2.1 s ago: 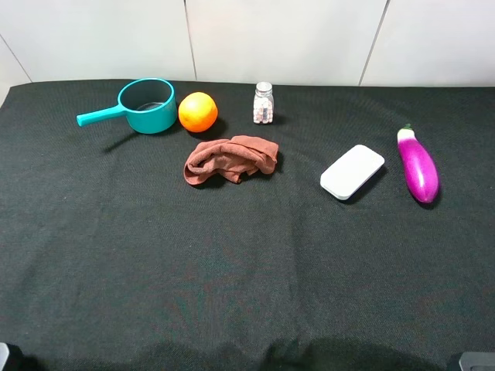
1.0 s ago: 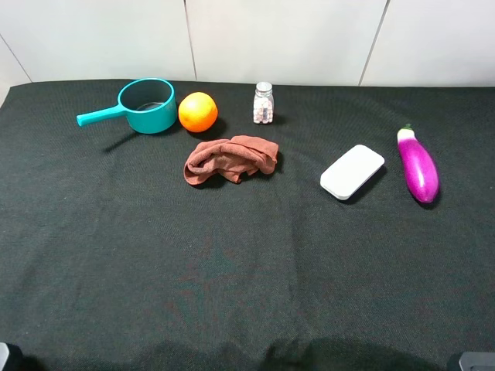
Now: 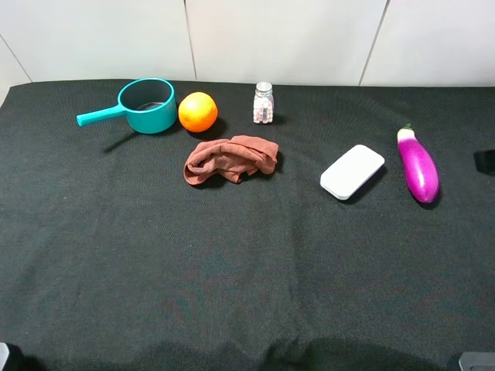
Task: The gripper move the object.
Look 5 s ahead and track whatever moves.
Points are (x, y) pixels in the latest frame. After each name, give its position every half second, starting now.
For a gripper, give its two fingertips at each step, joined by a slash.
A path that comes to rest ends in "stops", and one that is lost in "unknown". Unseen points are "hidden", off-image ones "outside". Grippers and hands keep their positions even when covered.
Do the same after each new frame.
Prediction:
black robot gripper: (475, 158)/(493, 117) (453, 142)/(486, 100) (437, 143)/(466, 100) (406, 152)/(420, 97) (392, 164)/(384, 109) (381, 173)/(356, 124) (376, 169)/(340, 130) (375, 176)/(338, 138) (375, 182)/(337, 146) (374, 188)/(335, 151) (374, 190)/(335, 153)

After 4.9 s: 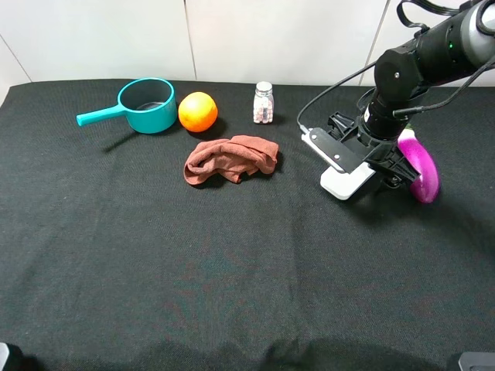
white rectangular case: (352, 172) (352, 172) (352, 172) (352, 172) (352, 172) (353, 172) (353, 172) (354, 173) (355, 172) (360, 168) (366, 160)
black robot gripper: (374, 189)/(335, 153) (374, 191)/(334, 155) (373, 193)/(333, 156) (371, 192)/(335, 157) (367, 187)/(339, 162) (366, 183)/(341, 165) (366, 183)/(341, 165) (364, 185)/(346, 163) (360, 185)/(352, 158) (361, 183)/(360, 154) (361, 176)/(370, 148)

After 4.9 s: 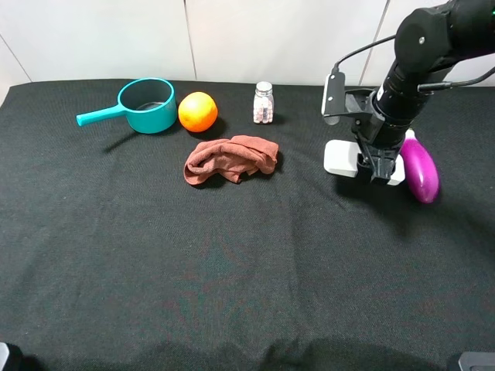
white rectangular case: (364, 162) (371, 153) (384, 151) (382, 159) (364, 166) (344, 171) (314, 161) (284, 152) (253, 158) (243, 176) (244, 183)
black robot gripper: (361, 178)/(368, 150) (361, 170)/(377, 142) (367, 165)/(393, 143) (360, 171)/(391, 152) (342, 178)/(375, 160) (321, 182)/(355, 164) (293, 175)/(325, 155) (265, 168)/(295, 146) (238, 177)/(263, 152) (233, 197)/(250, 167) (237, 203)/(248, 172)

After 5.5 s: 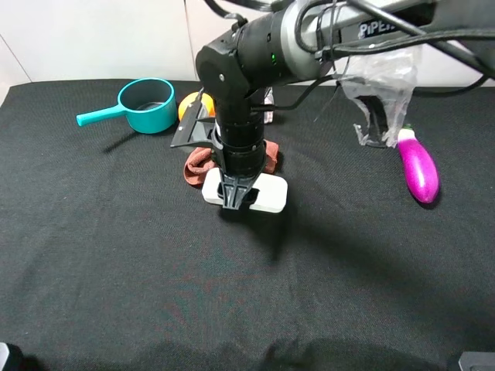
white rectangular case: (244, 190) (240, 199) (238, 200) (239, 201) (238, 201) (235, 201) stops
black robot gripper: (241, 208)/(247, 177) (238, 216)/(241, 186) (237, 217)/(238, 187) (237, 219)/(239, 188) (237, 218)/(238, 188) (234, 219)/(236, 188) (233, 222)/(236, 184) (232, 226)/(237, 180) (241, 216)/(248, 167) (253, 201)/(264, 150) (265, 185)/(280, 134)

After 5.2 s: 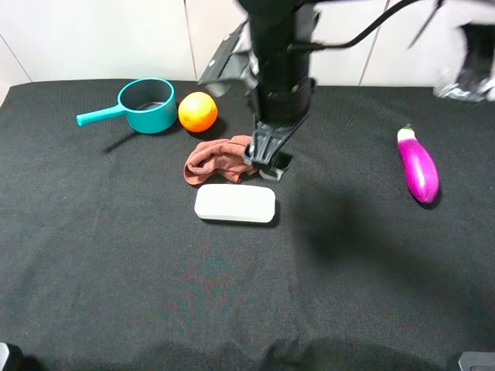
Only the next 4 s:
black robot gripper: (269, 180)/(285, 128) (356, 132)/(382, 89) (443, 83)/(479, 49) outside outside outside outside outside outside

